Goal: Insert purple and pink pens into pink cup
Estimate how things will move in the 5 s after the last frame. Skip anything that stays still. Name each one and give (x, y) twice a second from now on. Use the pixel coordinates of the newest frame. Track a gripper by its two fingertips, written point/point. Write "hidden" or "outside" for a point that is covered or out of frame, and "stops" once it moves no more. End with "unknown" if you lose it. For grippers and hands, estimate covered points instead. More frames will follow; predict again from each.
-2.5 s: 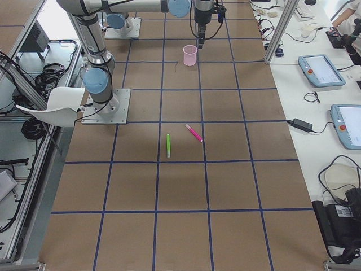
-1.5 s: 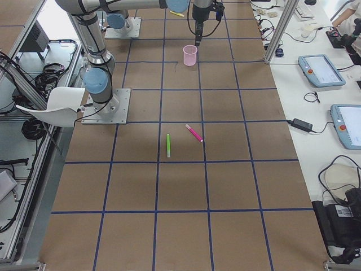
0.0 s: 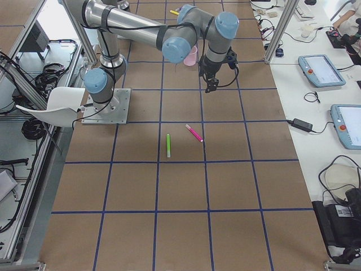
pink pen: (194, 133) (194, 133) (194, 133) (194, 133) (194, 133) (194, 133) (196, 132) (199, 132) (202, 126) (205, 108) (203, 79)
robot's left gripper: outside outside outside outside outside/(189, 1) (185, 0)/(189, 5) (185, 3)/(189, 8) (185, 5)/(189, 9) stops
robot's right gripper: (201, 77)/(207, 92) (203, 99)/(217, 110) (202, 114)/(219, 119) (196, 130)/(213, 128) (192, 134)/(205, 129) (193, 136)/(203, 131) (194, 137)/(203, 133) (198, 137)/(200, 136) (201, 132)/(203, 131) (204, 108)/(207, 107) (203, 80)/(206, 79)

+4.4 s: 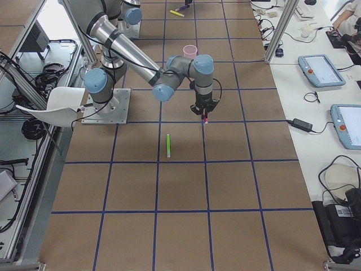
pink pen: (205, 115) (204, 86) (201, 64) (195, 54) (191, 48) (190, 48) (190, 50) (191, 51) hidden hidden hidden
robot's left gripper: (185, 7)/(188, 9) (186, 8)/(187, 9) (188, 2)/(189, 3) outside outside outside/(200, 0) outside/(200, 0) outside/(200, 0) outside (211, 2)/(211, 3) (215, 13)/(216, 14)
robot's right gripper: (203, 116)/(206, 115) (204, 85)/(207, 85) (200, 67)/(203, 67) (194, 56)/(197, 56) (188, 53)/(191, 52) (188, 52)/(191, 52) (190, 54)/(192, 53) (189, 54)/(194, 53) (189, 48)/(201, 47) (195, 44)/(209, 45) (200, 41)/(212, 46)

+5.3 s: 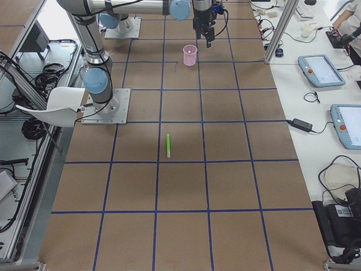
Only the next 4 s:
purple pen: hidden hidden (194, 45) (193, 46) (192, 48) (192, 50) stops
robot's left gripper: (213, 23)/(214, 24) (207, 32)/(208, 33) (201, 37)/(202, 38) (199, 40)/(200, 41) (197, 42)/(199, 43) (195, 39)/(200, 45) (197, 32)/(203, 39) (203, 19)/(205, 26) outside/(201, 6)
robot's right gripper: (199, 40)/(209, 47) (199, 37)/(203, 46) (196, 37)/(198, 47) stops

